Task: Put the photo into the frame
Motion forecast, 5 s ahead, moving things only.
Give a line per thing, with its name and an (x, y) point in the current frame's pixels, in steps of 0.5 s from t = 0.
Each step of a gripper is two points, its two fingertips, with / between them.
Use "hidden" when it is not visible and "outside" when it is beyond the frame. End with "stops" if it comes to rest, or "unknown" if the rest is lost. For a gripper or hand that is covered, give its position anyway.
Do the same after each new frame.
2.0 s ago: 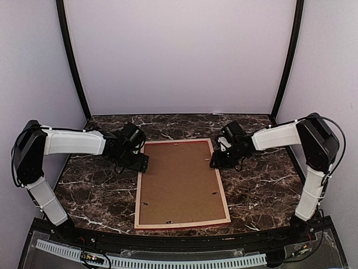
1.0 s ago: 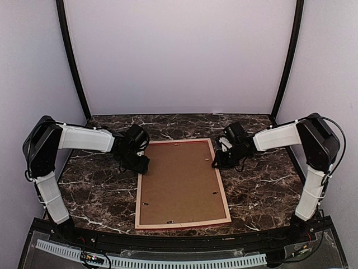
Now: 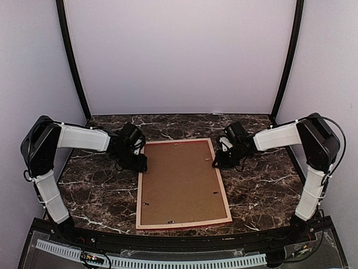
robot's left gripper: (136, 167)/(146, 169) (133, 164)/(144, 166) (132, 165)/(143, 167) (134, 168)/(145, 170) (137, 171)/(148, 172) (139, 166)/(149, 168) (139, 165)/(146, 166) (140, 166)/(146, 166) (139, 166)/(148, 167) (135, 171)/(148, 172) (136, 197)/(153, 201)

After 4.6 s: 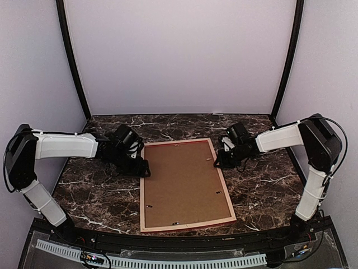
robot's left gripper: (136, 174)/(150, 175) (137, 198)/(153, 203) (136, 202)/(152, 207) (135, 202)/(149, 207) (139, 201)/(150, 206) (141, 201)/(149, 203) (141, 200)/(150, 202) (140, 199)/(148, 200) (140, 201)/(147, 202) (140, 202)/(146, 203) (135, 200)/(147, 202)

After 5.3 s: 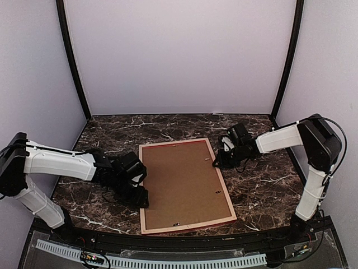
robot's left gripper: (135, 204)/(148, 206) (137, 204)/(148, 206) (133, 204)/(146, 207) (137, 204)/(147, 206) (134, 199)/(145, 202) (136, 200)/(149, 203) (134, 202)/(147, 205) (138, 207)/(150, 210) (139, 204)/(149, 206) (139, 199)/(149, 201) (138, 195)/(149, 198)
robot's right gripper: (214, 165)/(216, 165) (214, 165)/(216, 165) (213, 165)/(216, 165) (213, 165)/(216, 165) (213, 165)/(215, 165) (213, 164)/(215, 165) (220, 165)/(222, 166) (222, 166)/(224, 167) stops

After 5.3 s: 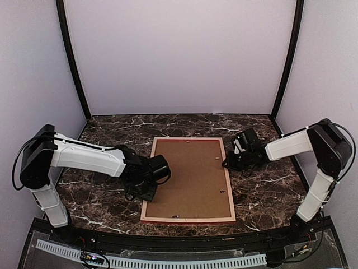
robot's left gripper: (138, 191)/(149, 196) (138, 186)/(149, 192) (140, 182)/(154, 188) (139, 179)/(153, 183) (141, 183)/(150, 184) (145, 179)/(149, 179) stops
robot's right gripper: (223, 165)/(225, 165) (222, 163)/(225, 164) (219, 163)/(222, 164) (218, 164)/(220, 165) (218, 164)/(220, 165) (218, 166)/(224, 167) (215, 163)/(222, 164) (212, 158)/(222, 159) (213, 158)/(222, 158) (215, 160)/(223, 160) (219, 161)/(224, 160)

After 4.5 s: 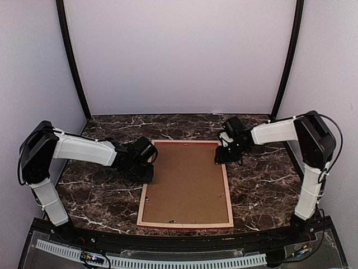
robot's right gripper: (216, 161)/(224, 160) (219, 161)/(224, 160) (218, 161)/(223, 160) (218, 162)/(224, 161) (215, 163)/(224, 161) (219, 164)/(226, 163) (220, 163)/(224, 163) (218, 160)/(225, 160) (219, 162)/(227, 162) (221, 175)/(231, 175) (220, 190)/(232, 189)

